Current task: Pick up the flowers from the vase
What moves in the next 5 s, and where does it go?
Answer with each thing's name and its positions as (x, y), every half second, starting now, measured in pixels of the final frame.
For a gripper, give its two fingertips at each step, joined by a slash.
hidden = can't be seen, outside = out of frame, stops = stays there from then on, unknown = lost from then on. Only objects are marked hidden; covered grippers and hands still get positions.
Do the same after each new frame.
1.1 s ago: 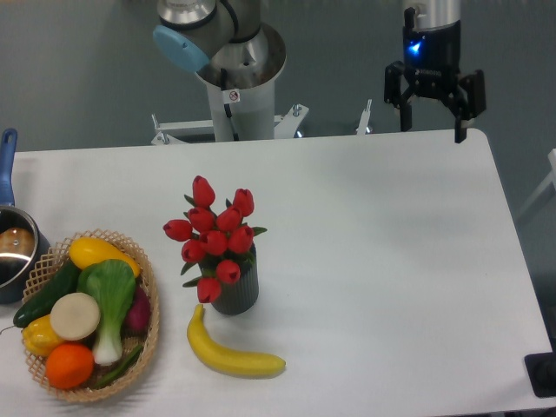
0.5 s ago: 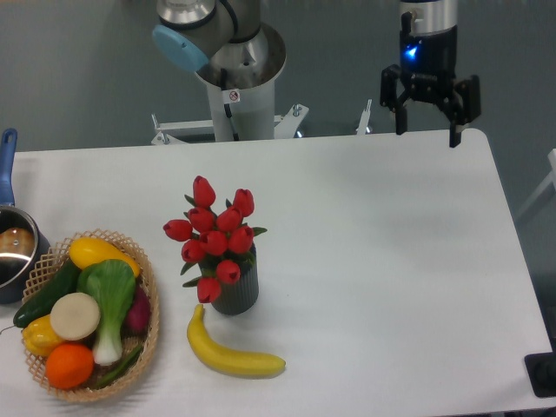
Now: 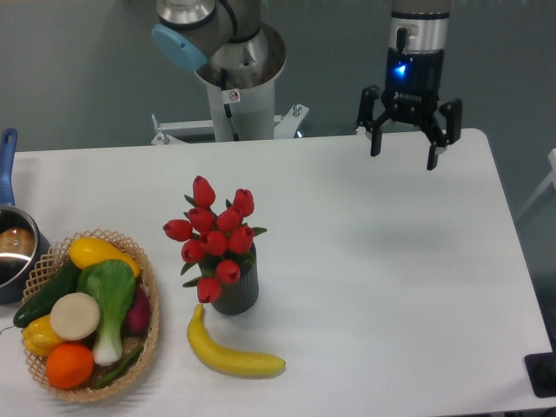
gripper: (428, 167)/(376, 155) (379, 204)/(329, 185) (331, 230)/(285, 203) (304, 241)/(260, 209) (286, 240)/(244, 206) (264, 243)/(226, 207) (253, 255)/(217, 217) (239, 271)/(206, 231) (229, 276)/(197, 235) (223, 273)/(202, 247) (229, 271)/(212, 249)

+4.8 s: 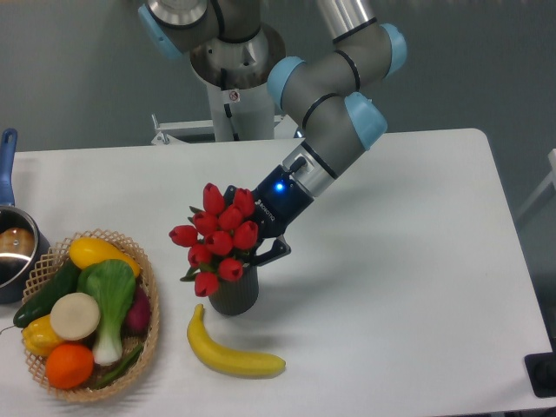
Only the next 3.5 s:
red tulip bouquet: (219, 241) (216, 226) (213, 198) (214, 170) (238, 137) (325, 115) (452, 113) (483, 113)
gripper: (226, 271)/(209, 250) (222, 261)/(203, 239) (216, 241)/(195, 218) (222, 219)/(197, 196) (224, 189)/(196, 163) (341, 164)/(306, 144) (459, 165)/(420, 151) (487, 157)/(448, 146)

